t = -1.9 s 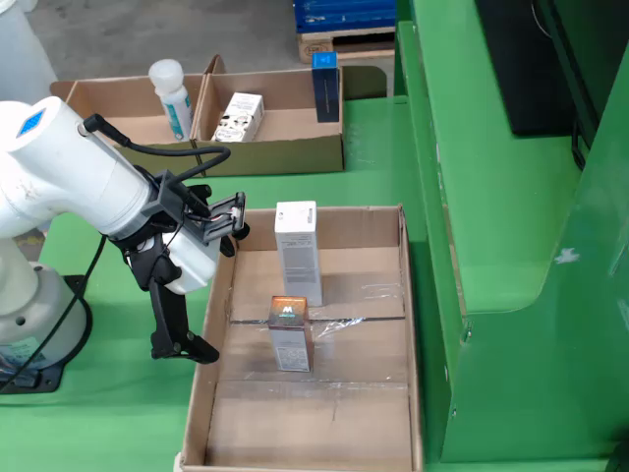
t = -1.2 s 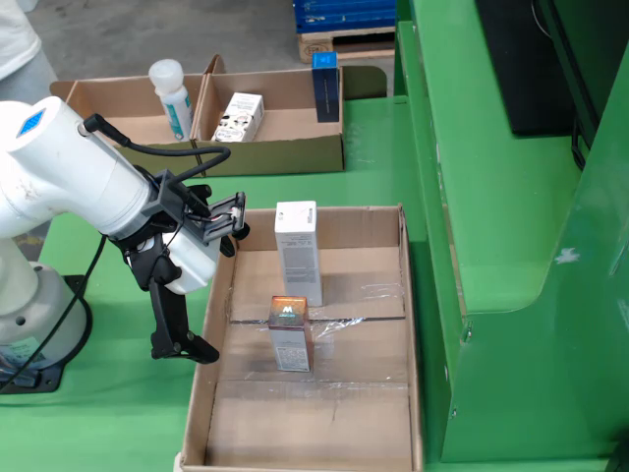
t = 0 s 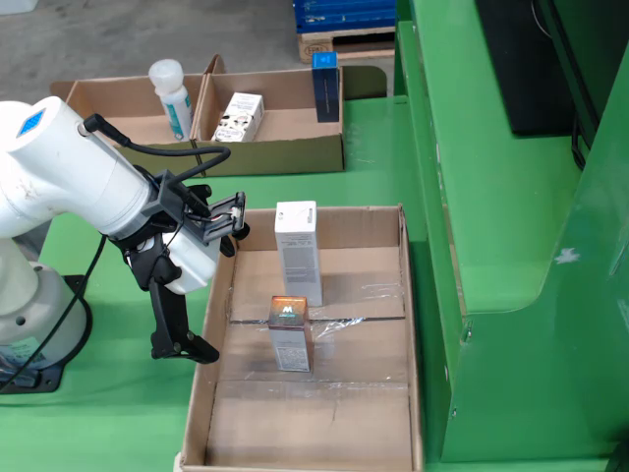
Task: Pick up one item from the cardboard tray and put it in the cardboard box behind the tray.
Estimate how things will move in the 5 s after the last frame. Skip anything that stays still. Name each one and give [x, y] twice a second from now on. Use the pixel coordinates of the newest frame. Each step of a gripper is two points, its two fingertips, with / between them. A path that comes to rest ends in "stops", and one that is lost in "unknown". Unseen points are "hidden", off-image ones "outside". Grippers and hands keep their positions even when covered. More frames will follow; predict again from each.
robot's right gripper: [229, 252]/[220, 345] [229, 252]/[220, 345] [229, 252]/[220, 345] [229, 252]/[220, 345] [245, 233]/[237, 320] [247, 212]/[242, 293] [242, 205]/[238, 283] [239, 192]/[239, 267] [244, 177]/[247, 248] [249, 171]/[252, 240] [252, 166]/[255, 235]

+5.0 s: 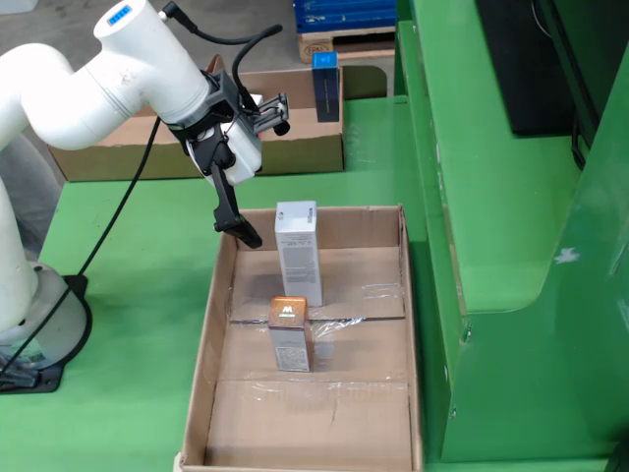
robot's right gripper: [252, 166]/[255, 235] [252, 165]/[255, 234] [262, 168]/[265, 236] [263, 200]/[267, 263] [298, 177]/[305, 241] [306, 139]/[315, 209] [306, 139]/[315, 209] [306, 139]/[315, 209] [309, 144]/[318, 213] stops

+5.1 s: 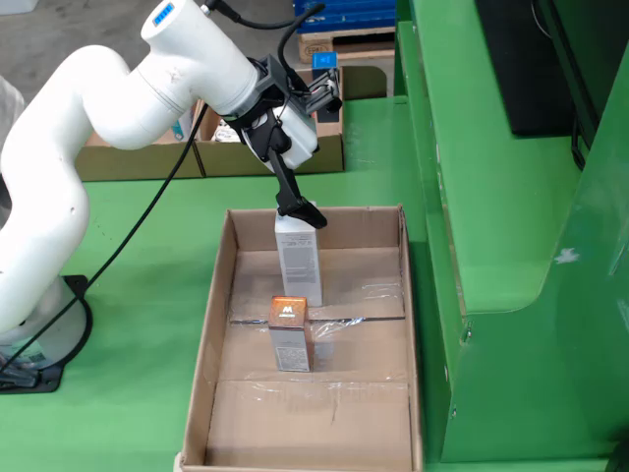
robot's right gripper: [310, 145]/[319, 214] [311, 148]/[320, 217] [311, 155]/[319, 224] [297, 160]/[303, 229] [279, 168]/[282, 236] [274, 169]/[277, 238] [275, 168]/[278, 237] [295, 169]/[300, 238] stops

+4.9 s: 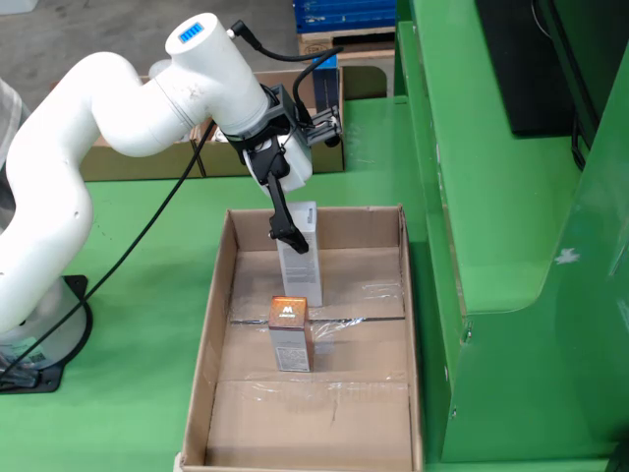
tall white carton: [299, 254] [299, 254] [299, 254] [299, 254] [299, 253] [301, 249] [301, 249] [301, 249] [301, 249] [301, 249] [299, 231]
robot's right gripper: [296, 172]/[301, 241] [296, 176]/[301, 244] [296, 176]/[301, 245] [299, 185]/[304, 243] [304, 201]/[307, 237] [305, 206]/[307, 234] [305, 207]/[307, 234] [305, 207]/[307, 234] [305, 207]/[307, 234] [305, 207]/[307, 234] [300, 184]/[304, 211]

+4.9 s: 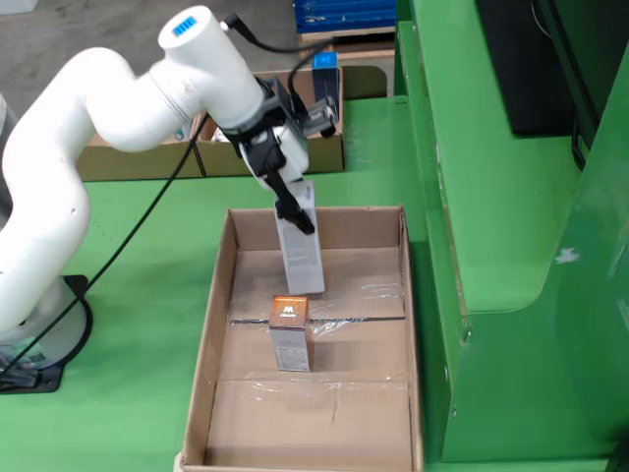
tall white carton: [300, 238] [296, 201] [299, 167] [303, 134] [300, 109] [285, 102] [266, 106] [245, 96] [227, 80] [216, 71] [237, 72]
robot's right gripper: [301, 192]/[305, 219] [291, 156]/[297, 182] [290, 116]/[297, 141] [286, 92]/[296, 115] [278, 65]/[295, 81] [264, 52]/[284, 63] [240, 61]/[261, 69] [219, 64]/[242, 68] [195, 48]/[218, 48] [182, 44]/[206, 41] [197, 44]/[220, 40]

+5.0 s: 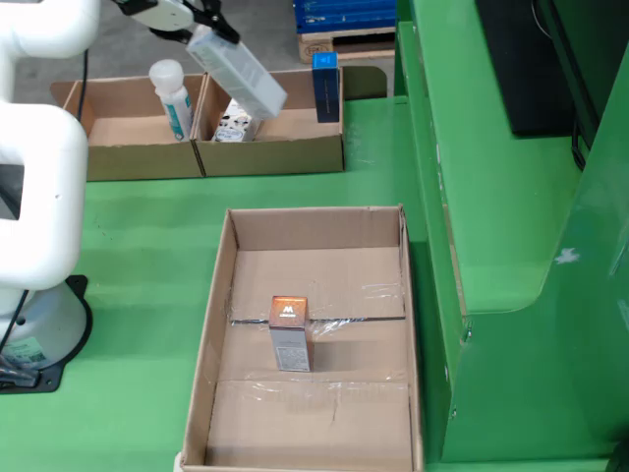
tall white carton: [237, 72] [267, 77] [292, 78] [292, 78] [292, 78] [280, 92] [269, 107] [258, 121] [265, 122] stops
robot's right gripper: [197, 44]/[220, 40] [251, 73]/[270, 64] [257, 52]/[276, 45] [257, 51]/[276, 44] [257, 51]/[276, 44] [255, 51]/[278, 44] [243, 52]/[281, 39] [234, 52]/[280, 35] stops

